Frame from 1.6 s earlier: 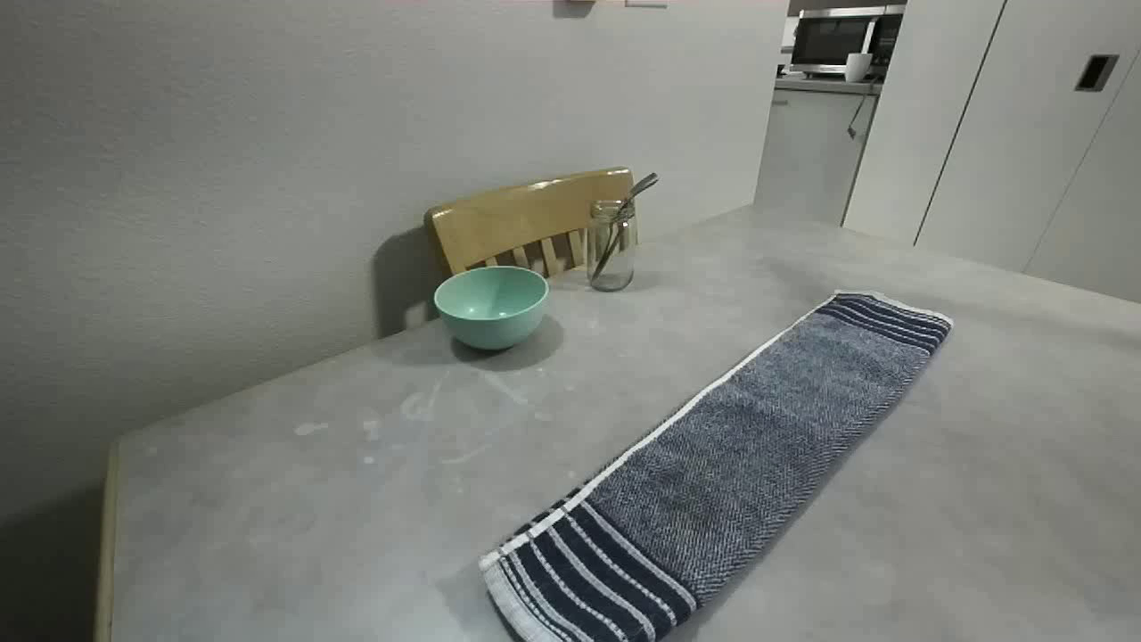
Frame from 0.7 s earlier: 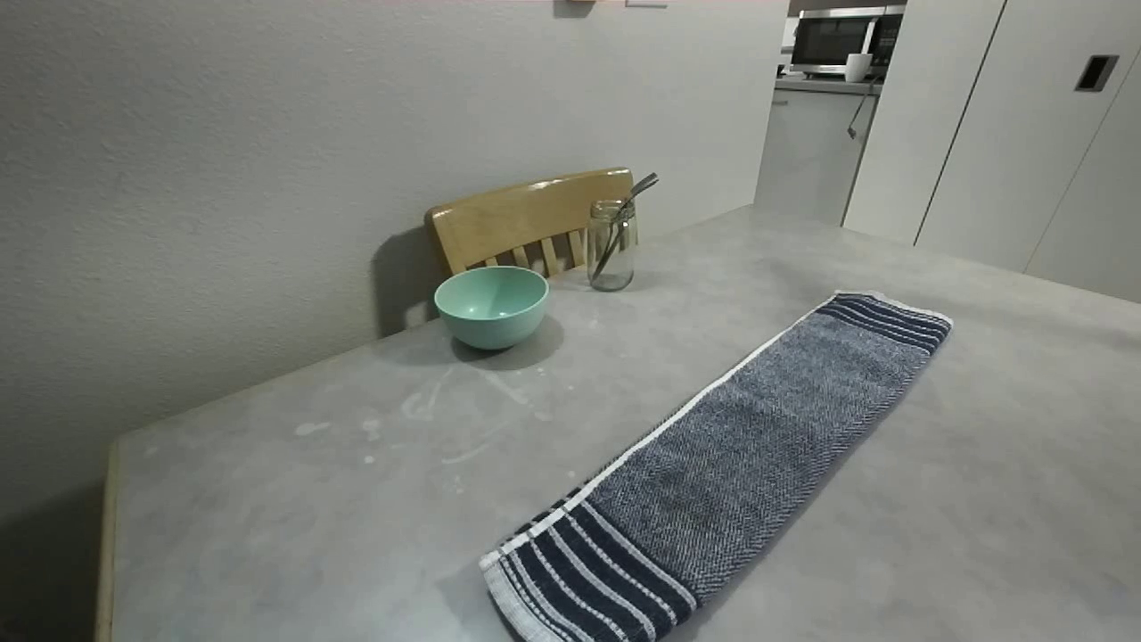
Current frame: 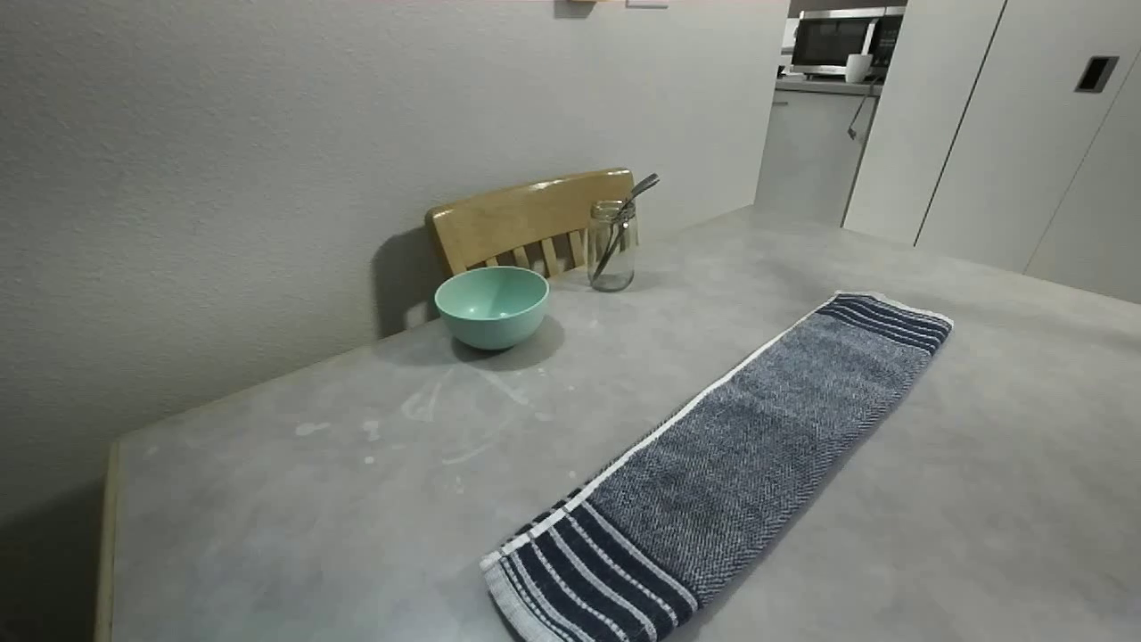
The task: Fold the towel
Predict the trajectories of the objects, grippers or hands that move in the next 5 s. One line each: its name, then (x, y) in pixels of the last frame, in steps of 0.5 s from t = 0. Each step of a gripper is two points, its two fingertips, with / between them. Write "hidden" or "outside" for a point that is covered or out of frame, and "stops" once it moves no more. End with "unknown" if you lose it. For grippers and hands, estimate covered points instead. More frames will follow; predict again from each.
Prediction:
gripper: outside outside (996, 283)/(957, 302) (902, 296)/(849, 316) (848, 309)/(788, 345) (668, 334)/(587, 374) (616, 361)/(527, 406) (615, 449)/(508, 520) (608, 505)/(513, 584) (607, 516)/(513, 598) (599, 543)/(509, 627)

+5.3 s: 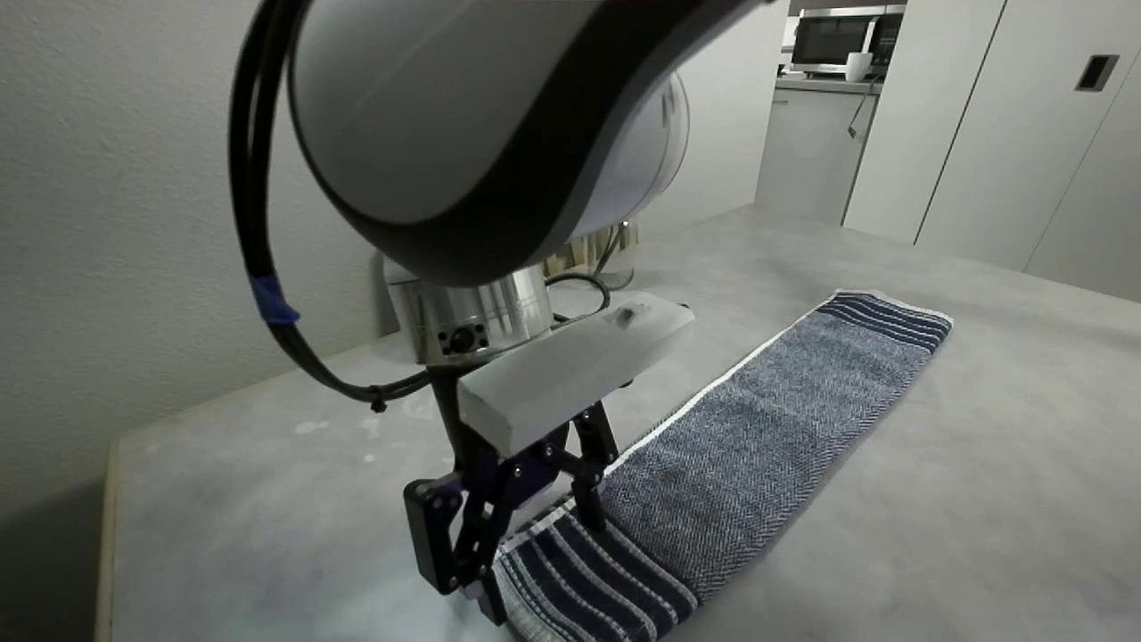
blue striped towel: (727, 457) (727, 457) (727, 457) (727, 457) (727, 457) (724, 461) (721, 466) (710, 472) (722, 453) (730, 432) (732, 410)
gripper: (587, 527)/(500, 608) (581, 546)/(494, 633) (579, 567)/outside (581, 577)/outside (583, 571)/outside (578, 579)/outside (550, 598)/(538, 613) (518, 569)/(513, 575) (518, 502)/(514, 508) (559, 407)/(555, 412) (629, 339)/(626, 344)

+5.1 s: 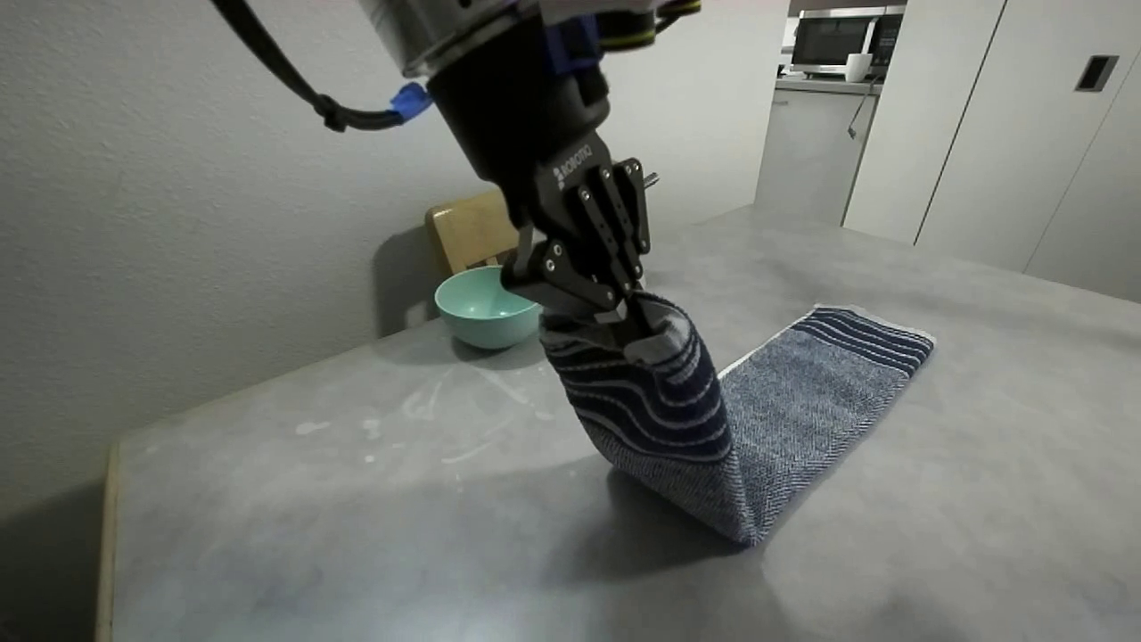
blue striped towel: (733, 407) (751, 388) (755, 383) (756, 382) (754, 383) (758, 368) (774, 336) (798, 320) (806, 326) (808, 337) (813, 343)
gripper: (638, 333)/(635, 338) (697, 286)/(695, 291) (714, 277)/(713, 282) (715, 277)/(713, 282) (711, 283)/(710, 288) (723, 258)/(721, 262) (780, 196)/(778, 199) (829, 179)/(827, 182) (850, 190)/(848, 192) (856, 201)/(854, 203) (870, 228)/(868, 230)

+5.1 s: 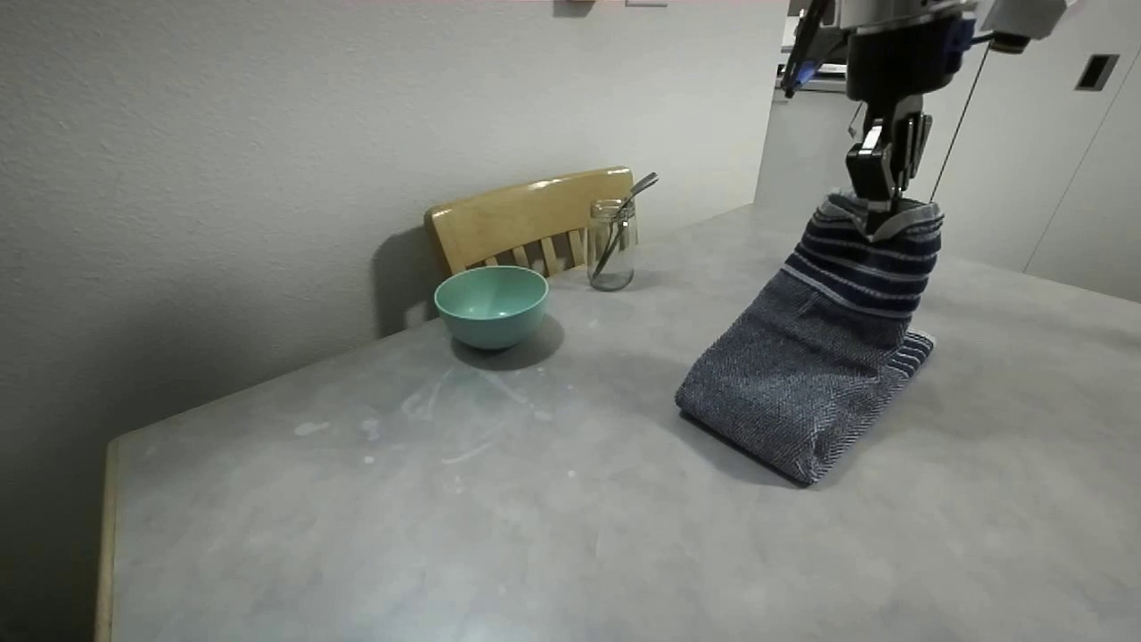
blue striped towel: (815, 344) (814, 342) (813, 339) (814, 335) (820, 323) (827, 317) (836, 331) (822, 371) stops
gripper: (881, 228)/(879, 230) (896, 240)/(894, 242) (879, 247)/(877, 248) (866, 228)/(864, 229) (865, 205)/(865, 204) (906, 206)/(907, 203) (907, 206)/(907, 204) (920, 206)/(908, 193) (919, 168)/(883, 147) (903, 227)/(858, 231) (902, 277)/(835, 298)

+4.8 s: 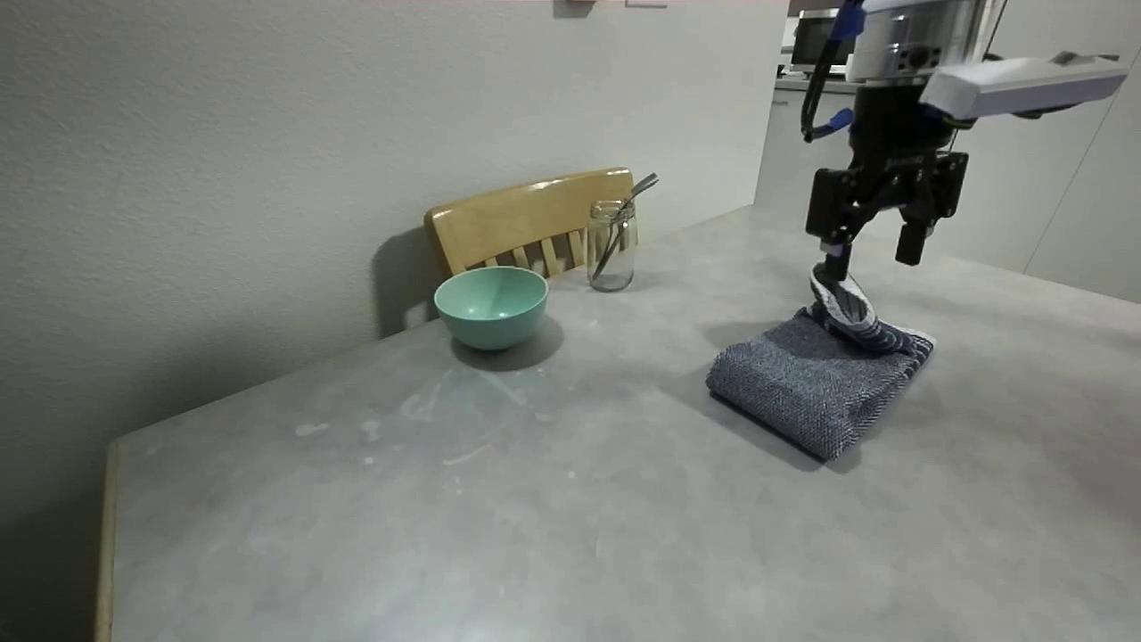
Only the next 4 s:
gripper: (900, 261)/(836, 276) (907, 286)/(842, 311) (898, 281)/(836, 308) (907, 268)/(842, 301) (931, 265)/(864, 303) (987, 222)/(915, 272) (998, 199)/(926, 256) (1003, 153)/(934, 218) (964, 171)/(895, 234)

